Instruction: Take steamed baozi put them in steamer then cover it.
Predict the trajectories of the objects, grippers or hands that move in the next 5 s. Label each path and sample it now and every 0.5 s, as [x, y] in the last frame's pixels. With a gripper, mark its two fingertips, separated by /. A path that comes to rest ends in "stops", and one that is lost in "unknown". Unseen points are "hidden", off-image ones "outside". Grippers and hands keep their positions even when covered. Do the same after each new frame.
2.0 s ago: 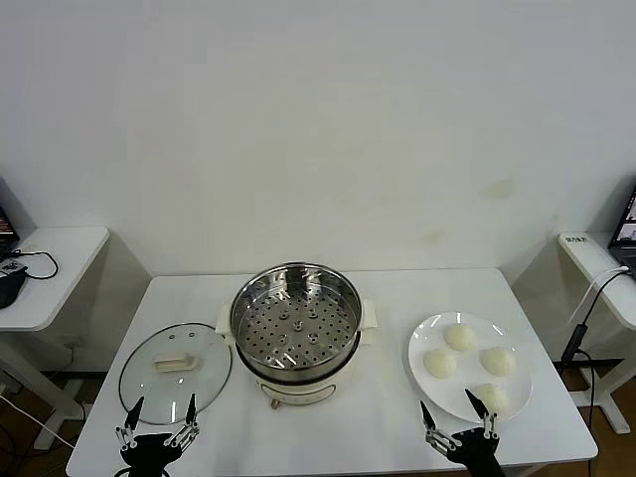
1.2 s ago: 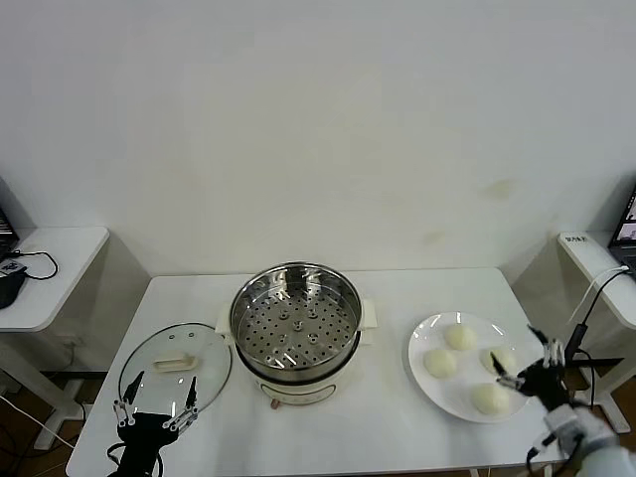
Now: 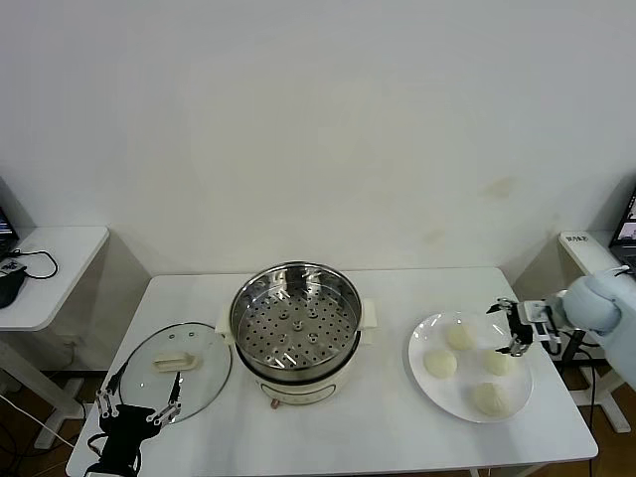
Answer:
white steamed baozi: [459, 336] [459, 336] [459, 336] [459, 332] [449, 292] [397, 257] [327, 261] [296, 284] [295, 292] stops
robot's left gripper: [129, 364]/[180, 373] [126, 363]/[176, 372] [122, 363]/[173, 372] [121, 362]/[172, 371] [125, 355]/[175, 365] [119, 346]/[169, 357] [111, 345]/[163, 355] [105, 344]/[158, 353] [105, 343]/[159, 352] [108, 337]/[161, 348] [115, 333]/[167, 345]
robot's right gripper: [486, 315]/[493, 350] [463, 320]/[472, 353] [458, 320]/[466, 350] [459, 321]/[466, 345] [456, 284]/[463, 310] [388, 230]/[397, 257] [305, 254]/[324, 277] [284, 278]/[308, 293] [281, 281]/[312, 295] [297, 250]/[326, 276] [394, 263]/[413, 300]

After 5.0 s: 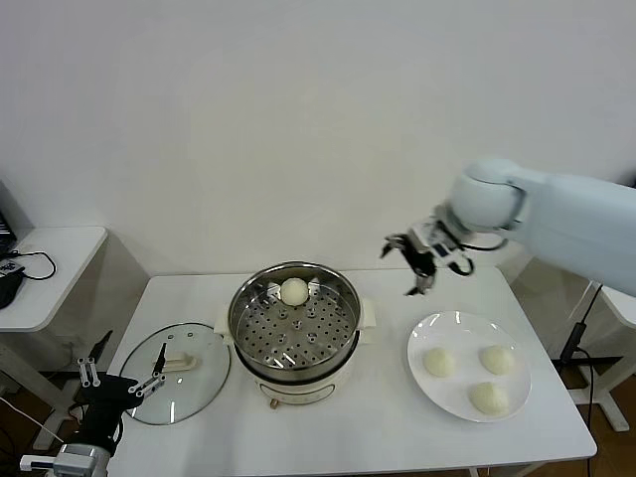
white steamed baozi: [439, 363] [439, 363] [439, 363] [440, 361] [441, 353] [418, 338] [358, 309] [298, 281] [260, 306] [253, 318] [254, 320]
robot's right gripper: [394, 263]/[413, 300] [446, 319]/[460, 357] [454, 339]/[466, 375] [443, 345]/[453, 379] [437, 350]/[445, 375] [437, 309]/[443, 335] [377, 249]/[383, 278] [297, 270]/[301, 298] [257, 296]/[261, 324] [257, 304]/[261, 331] [279, 286]/[287, 322]

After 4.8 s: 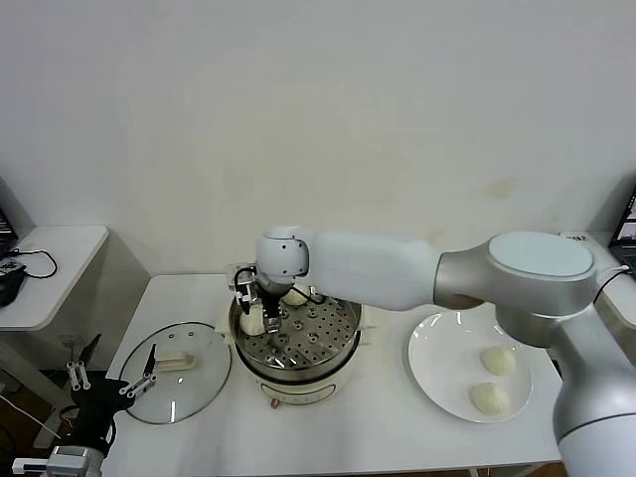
white steamed baozi: [490, 398] [490, 398] [490, 398] [490, 398] [490, 398] [490, 398] [491, 394] [492, 390] [470, 326] [399, 264] [313, 288]
robot's left gripper: [102, 336]/[156, 346] [111, 333]/[164, 344] [125, 334]/[176, 346] [134, 342]/[184, 355] [132, 346]/[182, 358] [132, 346]/[181, 358] [132, 347]/[181, 359] [131, 344]/[181, 357] [132, 339]/[182, 352] [127, 337]/[177, 350] [117, 337]/[169, 348]
robot's right gripper: [264, 297]/[270, 332] [320, 269]/[332, 305] [417, 295]/[434, 334] [485, 356]/[502, 397] [499, 373]/[516, 413] [491, 376]/[504, 411] [490, 383]/[500, 411] [492, 375]/[501, 400] [471, 309]/[477, 333] [395, 249]/[403, 274] [307, 277]/[321, 299]

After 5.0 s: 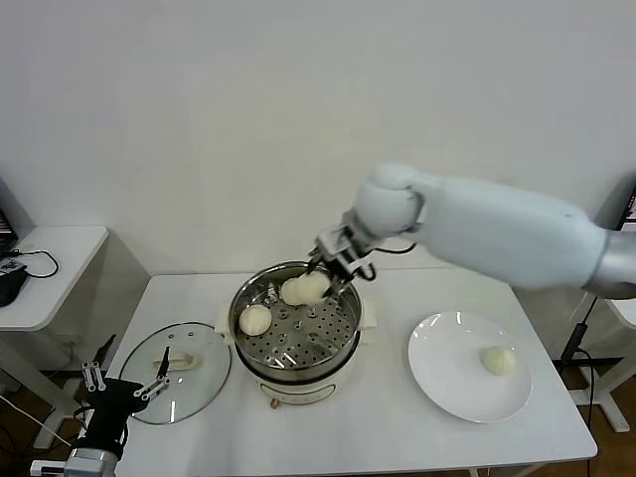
white steamed baozi: [313, 288] [302, 317] [291, 346] [289, 352] stops
white steamed baozi: [498, 361] [498, 361] [498, 361] [498, 361] [498, 361] [498, 361] [498, 361] [498, 361] [497, 359] [485, 327] [430, 276]
robot's left gripper: [117, 337]/[169, 348] [113, 337]/[166, 347] [114, 336]/[167, 347] [119, 334]/[171, 346] [134, 331]/[184, 345] [136, 335]/[185, 349] [133, 337]/[182, 350] [130, 338]/[179, 352] [130, 339]/[179, 352] [133, 333]/[182, 348] [137, 328]/[186, 343]
robot's right gripper: [307, 277]/[321, 299] [283, 330]/[303, 347] [279, 330]/[313, 350] [315, 275]/[342, 307] [427, 285]/[441, 323] [496, 329]/[507, 367] [507, 343]/[516, 379] [502, 344]/[508, 377] [498, 349]/[502, 373] [495, 323]/[498, 347] [434, 257]/[435, 285]

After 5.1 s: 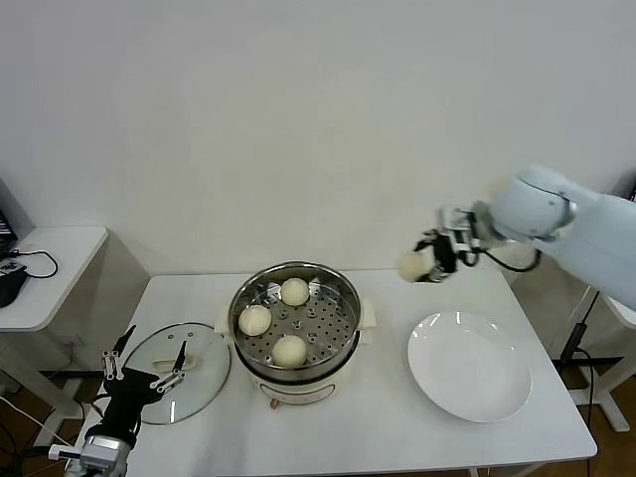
white steamed baozi: [414, 265] [340, 283] [323, 310] [324, 317] stops
robot's left gripper: [137, 328]/[186, 343] [130, 326]/[180, 340] [128, 327]/[177, 341] [127, 327]/[176, 341] [134, 328]/[182, 342] [138, 333]/[186, 346] [130, 333]/[172, 352] [149, 347]/[165, 373] [163, 349]/[167, 375] [166, 337]/[168, 363] [169, 327]/[172, 353]
robot's right gripper: [415, 252]/[416, 280] [345, 271]/[346, 298] [329, 297]/[330, 324] [330, 293]/[331, 327] [340, 258]/[333, 296] [377, 212]/[349, 245] [495, 246]/[452, 255] [599, 326]/[547, 321] [634, 357]/[578, 347] [631, 369]/[574, 358] [622, 372]/[567, 362]

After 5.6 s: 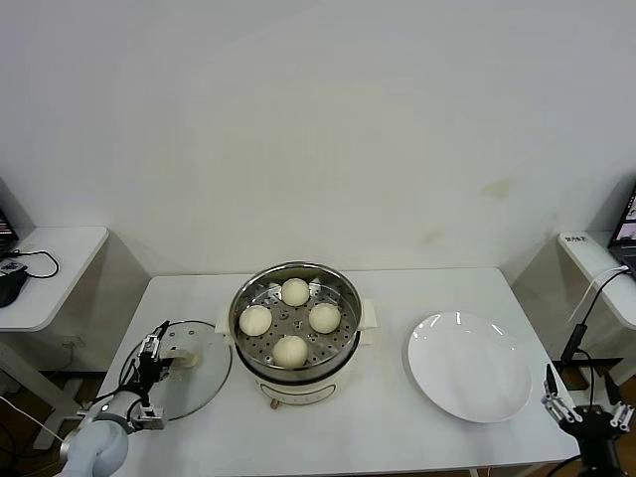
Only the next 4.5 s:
glass lid with cream handle: [176, 371] [174, 368] [165, 363] [137, 353] [160, 332] [202, 317] [247, 308] [286, 303] [295, 313] [296, 315]
robot's left gripper: [168, 324]/[175, 349] [169, 330]/[173, 345] [167, 334]/[168, 336] [135, 318]/[136, 320] [139, 288]/[141, 291] [209, 274]/[211, 277] [254, 264]/[255, 267] [285, 264]/[286, 267] [294, 274]/[294, 277] [296, 276]/[296, 279]
robot's right gripper: [608, 373]/[554, 364] [600, 372]/[547, 364] [593, 371]/[540, 363] [576, 364]/[525, 360] [554, 363]/[504, 361] [523, 363]/[476, 363] [498, 364]/[453, 367] [496, 365]/[451, 368] [491, 367]/[447, 370] [489, 368]/[445, 371]

